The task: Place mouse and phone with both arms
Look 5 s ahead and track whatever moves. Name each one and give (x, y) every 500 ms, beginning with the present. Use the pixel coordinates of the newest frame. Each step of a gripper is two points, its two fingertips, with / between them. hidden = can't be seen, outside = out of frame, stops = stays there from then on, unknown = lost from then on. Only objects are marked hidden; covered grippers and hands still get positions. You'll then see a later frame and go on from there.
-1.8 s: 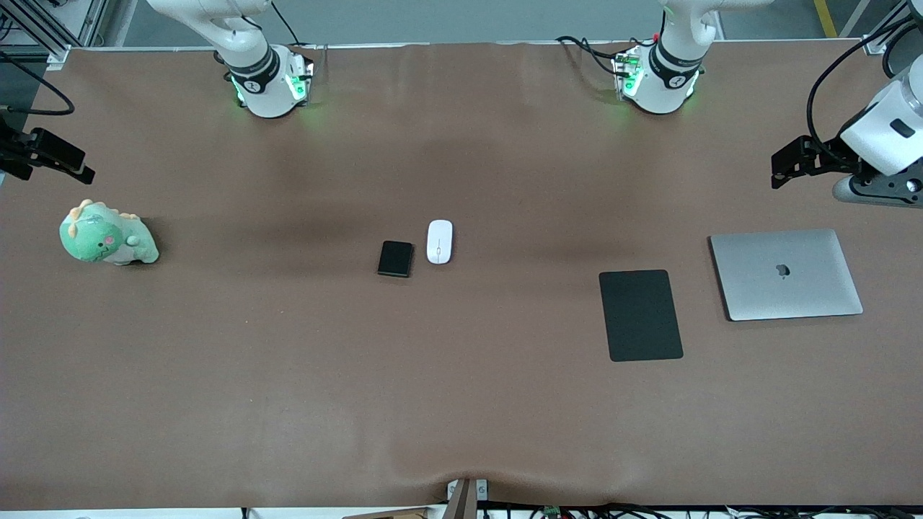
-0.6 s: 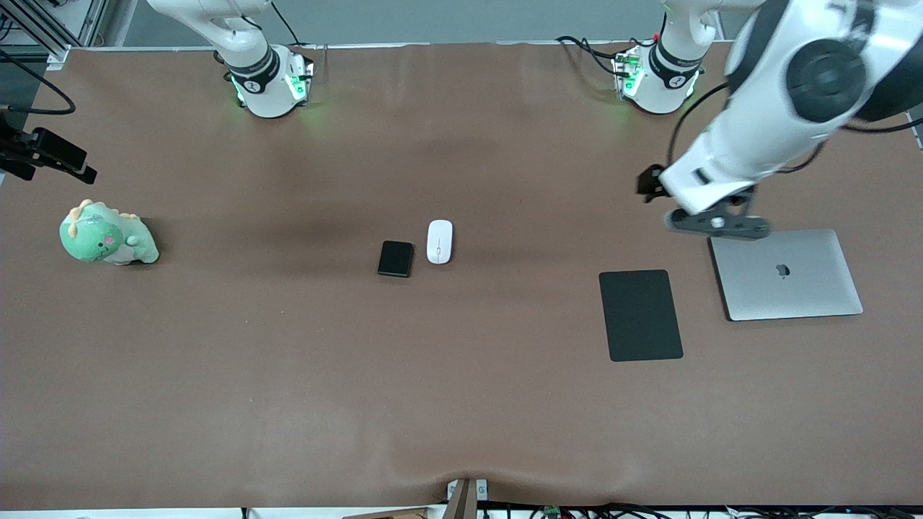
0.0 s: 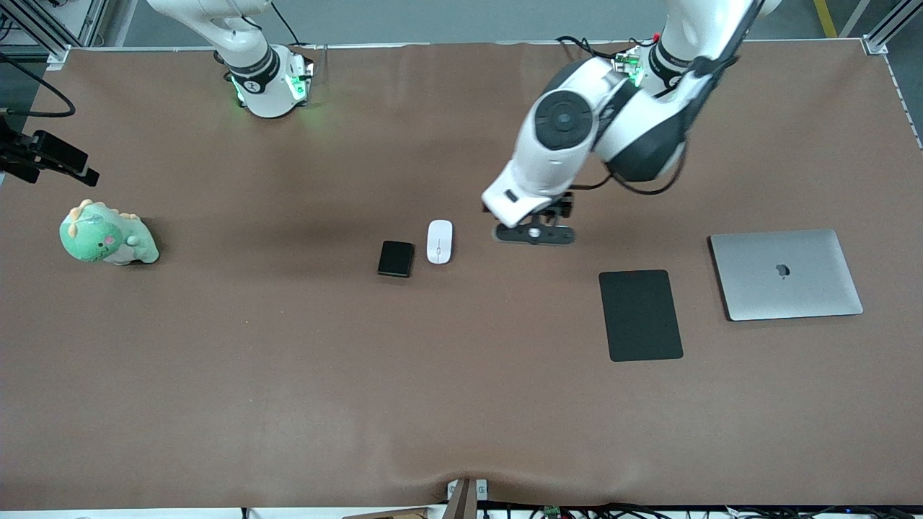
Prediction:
white computer mouse: (440, 241) (440, 241) (440, 241) (440, 241) (448, 251) hidden hidden hidden (643, 318) stops
robot's left gripper: (498, 215)/(544, 218) (439, 228)/(479, 227) (424, 241)/(461, 240) (425, 245)/(460, 243) (431, 251)/(454, 249) (477, 290)/(502, 285) (586, 333)/(612, 330) (625, 336)/(651, 335) (632, 334)/(658, 335) (632, 323)/(659, 325) (634, 327)/(678, 329)
robot's right gripper: (40, 178)/(95, 181) (47, 194)/(100, 198) (79, 212)/(129, 215) (126, 226)/(169, 229) (158, 239)/(196, 242) (221, 259)/(256, 259) (275, 249)/(313, 249) (332, 257)/(370, 256) (367, 265)/(403, 264) (374, 265)/(409, 265) (382, 258)/(416, 261)

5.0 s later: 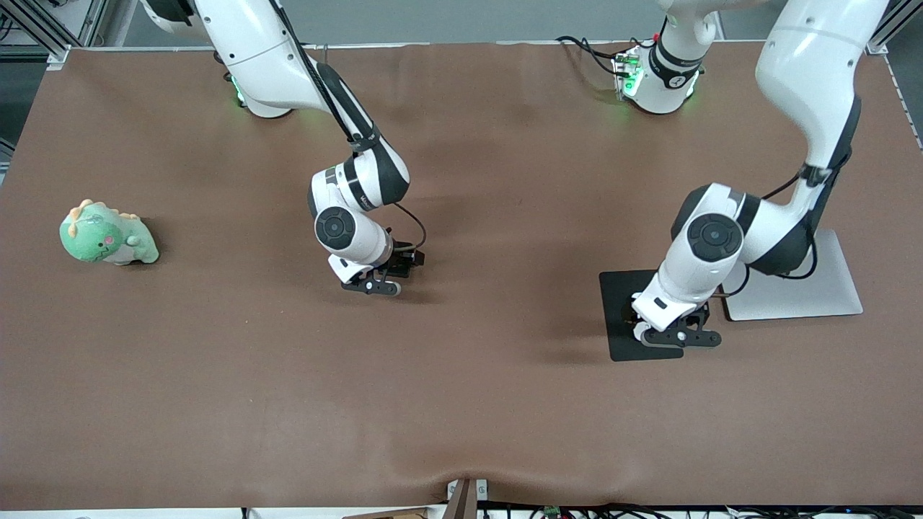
small black phone: (395, 258) (387, 254) (346, 252) (291, 251) (238, 252) (213, 254) stops
robot's left gripper: (635, 325)/(679, 327) (641, 300)/(690, 298) (676, 264)/(730, 264) (743, 206)/(804, 209) (770, 164)/(835, 166) (763, 156)/(826, 159) (765, 158)/(828, 160) (787, 171)/(848, 169) (785, 177)/(848, 176) stops
robot's right gripper: (382, 257)/(416, 261) (380, 252)/(409, 255) (328, 248)/(361, 253) (262, 250)/(295, 254) (225, 250)/(255, 252) (186, 253)/(215, 253) (190, 255)/(218, 255) (190, 254)/(224, 254) (184, 256)/(219, 254) (116, 274)/(156, 264) (46, 304)/(101, 288)

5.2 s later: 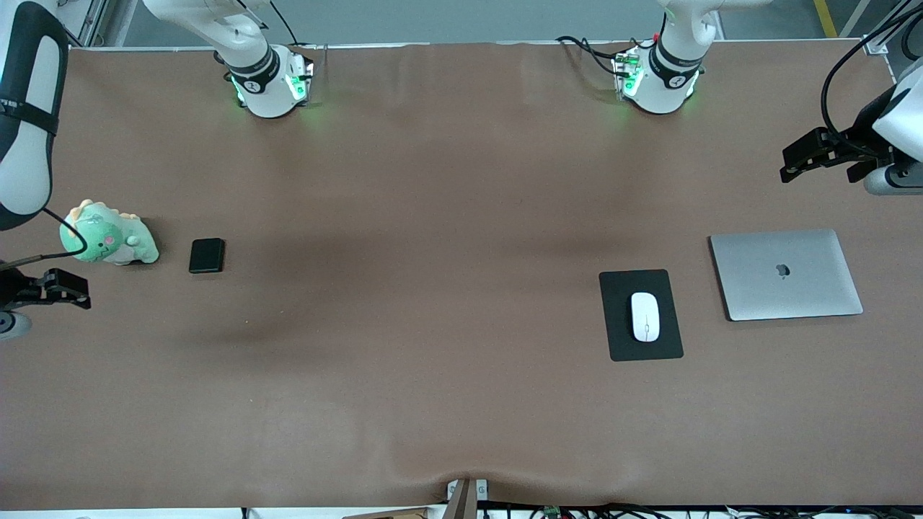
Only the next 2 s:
robot's right gripper: (23, 322)/(85, 305) outside/(59, 323) (23, 248)/(83, 249) (56, 204)/(109, 205) (34, 189)/(91, 190)

